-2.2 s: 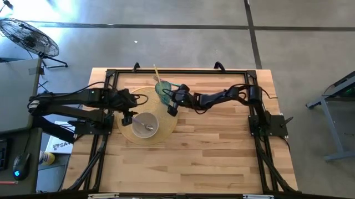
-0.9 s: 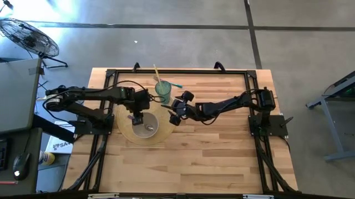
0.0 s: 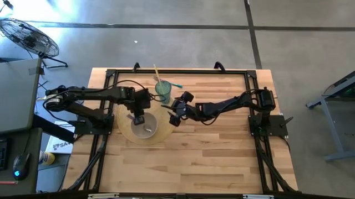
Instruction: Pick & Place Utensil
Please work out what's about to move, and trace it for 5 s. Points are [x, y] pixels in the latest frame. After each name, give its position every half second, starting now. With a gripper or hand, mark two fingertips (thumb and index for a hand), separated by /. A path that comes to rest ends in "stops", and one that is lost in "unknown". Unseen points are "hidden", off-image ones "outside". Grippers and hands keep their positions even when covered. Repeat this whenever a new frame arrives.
white bowl: [144, 125] [145, 113] [145, 112] [145, 111] [146, 110] [146, 109] stops
purple-handled spoon: [140, 123] [140, 114] [141, 113] [141, 111] [142, 109] stops
robot's left gripper: [143, 113]/[143, 113] [142, 103]/[142, 103] [142, 102]/[142, 102] [142, 102]/[142, 102] [141, 99]/[141, 99] [142, 98]/[142, 99] [142, 98]/[142, 99] [140, 97]/[142, 100] [137, 93]/[139, 97] stops
robot's right gripper: [168, 111]/[175, 99] [168, 112]/[174, 100] [167, 113]/[174, 101] [167, 114]/[174, 101] [167, 114]/[174, 101] [167, 114]/[174, 101] [171, 113]/[178, 100] [178, 108]/[185, 96] [181, 97]/[186, 90] [183, 86]/[183, 85] [181, 87]/[181, 86]

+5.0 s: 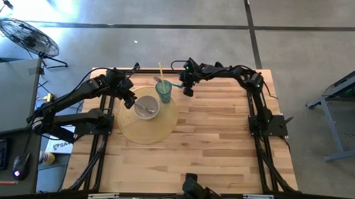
teal-handled fork: [168, 82] [170, 82] [174, 83] [191, 94] [200, 100] [200, 101] [201, 101] [199, 104] [193, 114] [187, 124] [181, 132]
robot's left gripper: [135, 94]/[137, 97] [135, 94]/[137, 97] [135, 94]/[137, 97] [135, 94]/[137, 97] [134, 95]/[137, 98] [135, 94]/[137, 97] [139, 93]/[141, 96] [139, 97]/[140, 100] [143, 108]/[142, 113] [151, 125]/[151, 129] [162, 129]/[162, 134]
robot's right gripper: [181, 86]/[181, 86] [181, 85]/[181, 85] [186, 90]/[186, 90] [201, 99]/[201, 99] [206, 107]/[206, 107] [199, 100]/[200, 97] [200, 103]/[202, 100] [201, 104]/[201, 103] [201, 112]/[201, 112] [194, 122]/[194, 122] [183, 132]/[183, 132]

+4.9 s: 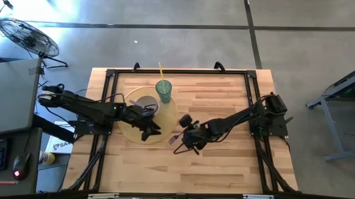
teal-handled fork: [181, 133] [177, 129] [174, 129] [171, 127] [168, 126] [161, 120] [159, 120] [160, 122] [160, 122] [160, 121] [162, 118]
robot's left gripper: [161, 128]/[161, 133] [167, 131]/[168, 135] [171, 132]/[172, 136] [171, 134]/[171, 134] [166, 133]/[166, 133] [152, 119]/[152, 119] [155, 125]/[155, 125] [156, 124]/[156, 124] [156, 125]/[156, 125] [156, 124]/[156, 124] [156, 119]/[156, 121]
robot's right gripper: [185, 131]/[185, 131] [178, 128]/[178, 128] [177, 127]/[177, 127] [177, 127]/[177, 127] [177, 127]/[176, 124] [183, 125]/[183, 120] [178, 118]/[179, 113] [175, 117]/[176, 112] [172, 115]/[173, 111] [172, 113]/[172, 112] [176, 111]/[176, 111]

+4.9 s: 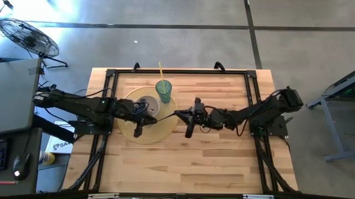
teal-handled fork: [161, 119] [166, 110] [160, 106] [156, 105] [155, 106] stops
robot's left gripper: [157, 121]/[157, 123] [150, 111]/[150, 114] [140, 104]/[141, 107] [139, 106]/[140, 109] [139, 107]/[140, 110] [138, 106]/[139, 109] [134, 105]/[135, 108] [138, 108]/[138, 111] [144, 109]/[144, 112] [140, 107]/[141, 110] [141, 110]/[140, 113]
robot's right gripper: [174, 112]/[174, 111] [179, 108]/[180, 108] [171, 103]/[171, 103] [166, 103]/[167, 103] [166, 104]/[166, 104] [163, 106]/[164, 105] [164, 108]/[168, 106] [182, 114]/[183, 113] [209, 127]/[209, 127] [216, 119]/[216, 119] [219, 115]/[219, 115]

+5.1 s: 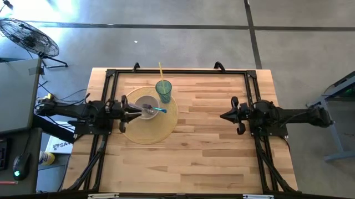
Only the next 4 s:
human hand: outside outside outside outside outside outside [32, 176]/[16, 165] [33, 171]/[24, 159] [32, 170]/[25, 159]

